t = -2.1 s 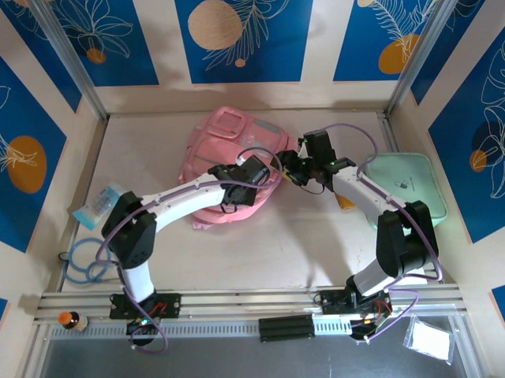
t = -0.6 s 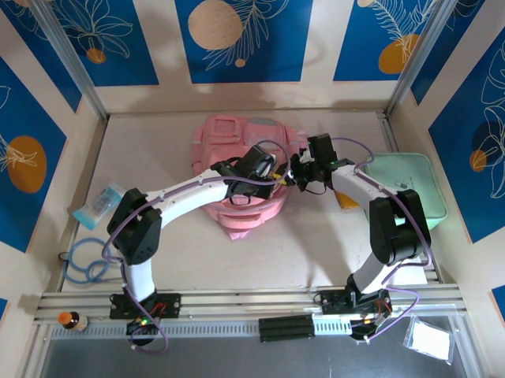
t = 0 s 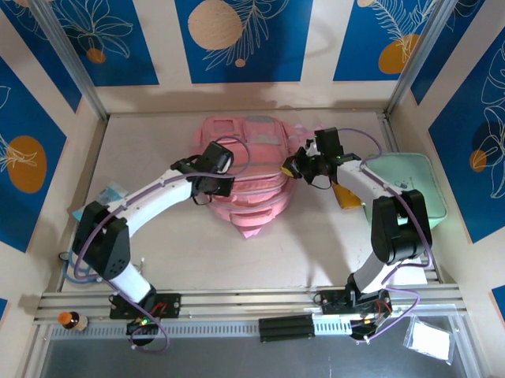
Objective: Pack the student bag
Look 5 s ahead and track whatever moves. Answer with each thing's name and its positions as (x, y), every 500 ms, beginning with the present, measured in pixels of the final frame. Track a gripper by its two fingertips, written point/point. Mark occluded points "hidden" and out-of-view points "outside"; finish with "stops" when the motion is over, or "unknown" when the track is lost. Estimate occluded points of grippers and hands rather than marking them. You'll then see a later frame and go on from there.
pink backpack: (245, 170) (252, 169) (255, 165) (253, 165) (250, 167) (246, 169) stops
orange wallet: (346, 195) (346, 195) (346, 195) (346, 195) (346, 195) (346, 195) (346, 195) (346, 195) (327, 196) stops
robot's left gripper: (224, 186)/(224, 186) (241, 187)/(241, 187) (261, 190)/(261, 190) (253, 188)/(253, 188) (236, 178)/(236, 178) (213, 173)/(214, 174) (184, 167)/(208, 167) stops
robot's right gripper: (284, 168)/(284, 168) (288, 160)/(296, 171) (280, 167)/(286, 177) (282, 171)/(283, 172) (281, 170)/(281, 170) (266, 165)/(275, 173) (316, 171)/(333, 178) (333, 191)/(351, 198) (313, 194)/(330, 200) (304, 196)/(320, 193) (313, 197)/(321, 195)

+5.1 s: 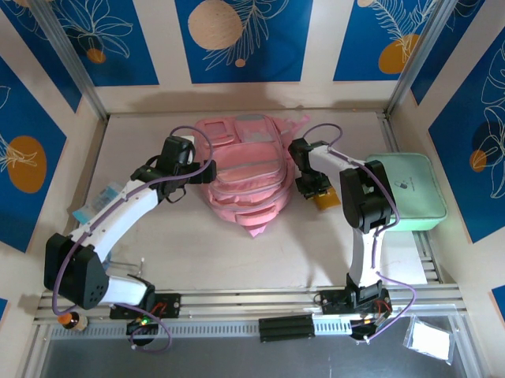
orange wallet: (324, 195) (326, 188) (316, 167) (307, 166) (306, 163) (306, 161) (295, 156) (284, 150) (275, 149) (270, 151) hidden
robot's left gripper: (180, 168)/(209, 168) (190, 165)/(218, 168) (235, 161)/(253, 177) (247, 167)/(258, 178) (246, 171)/(256, 184) (249, 166)/(254, 171) (256, 163)/(256, 163) (267, 145)/(267, 145) (269, 139)/(269, 139) (267, 138)/(267, 138) (259, 141)/(272, 142)
robot's right gripper: (315, 197)/(320, 195) (323, 188)/(323, 188) (317, 165)/(317, 165) (311, 164)/(311, 164) (313, 161)/(313, 161) (311, 159)/(311, 159) (308, 159)/(308, 159) (291, 150)/(291, 150) (275, 154)/(275, 154) (267, 150)/(271, 158) (299, 159)/(305, 173)

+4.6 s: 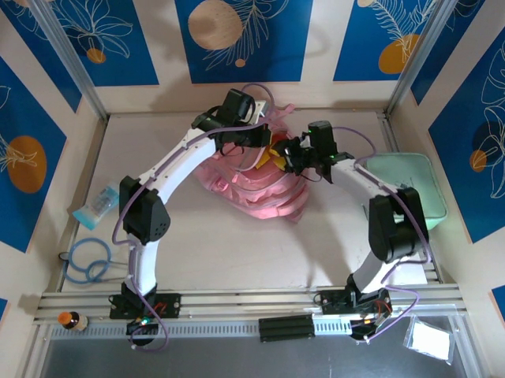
pink backpack: (254, 165) (254, 165) (256, 165) (256, 164) (260, 164) (264, 163) (269, 162) stops
robot's left gripper: (267, 139)/(268, 139) (248, 147)/(262, 147) (220, 168)/(231, 162) (227, 168)/(233, 164) (238, 161)/(238, 161) (254, 164)/(254, 164) (254, 163)/(254, 163) (254, 162)/(254, 162) (252, 161)/(252, 161) (245, 159)/(245, 159) (242, 159)/(242, 159)
robot's right gripper: (272, 151)/(276, 160) (302, 160)/(309, 175) (291, 162)/(302, 174) (288, 166)/(300, 177) (273, 169)/(287, 175) (257, 182)/(267, 183) (259, 179)/(265, 180) (261, 178)/(265, 178) (266, 180)/(267, 180) (275, 183)/(279, 183) (269, 182)/(275, 180)

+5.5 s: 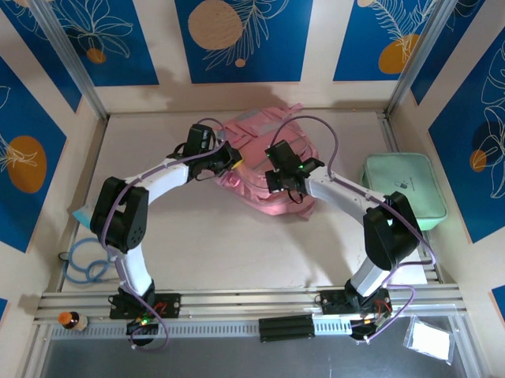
pink backpack: (267, 161) (256, 164) (245, 166) (239, 167) stops
robot's left gripper: (241, 159)/(241, 159) (214, 161)/(220, 154) (198, 170)/(204, 160) (204, 167)/(207, 162) (207, 167)/(208, 166) (208, 164)/(209, 164) (206, 164)/(206, 164) (206, 165)/(207, 164) (160, 162)/(183, 154) (126, 189)/(155, 182) (141, 182)/(168, 181)
robot's right gripper: (279, 179)/(279, 179) (258, 175)/(258, 175) (218, 181)/(218, 181) (218, 182)/(218, 182) (239, 183)/(239, 183) (267, 182)/(267, 182) (276, 180)/(279, 179) (281, 171)/(289, 170) (308, 161)/(336, 164) (320, 188)/(348, 187) (323, 177)/(350, 176)

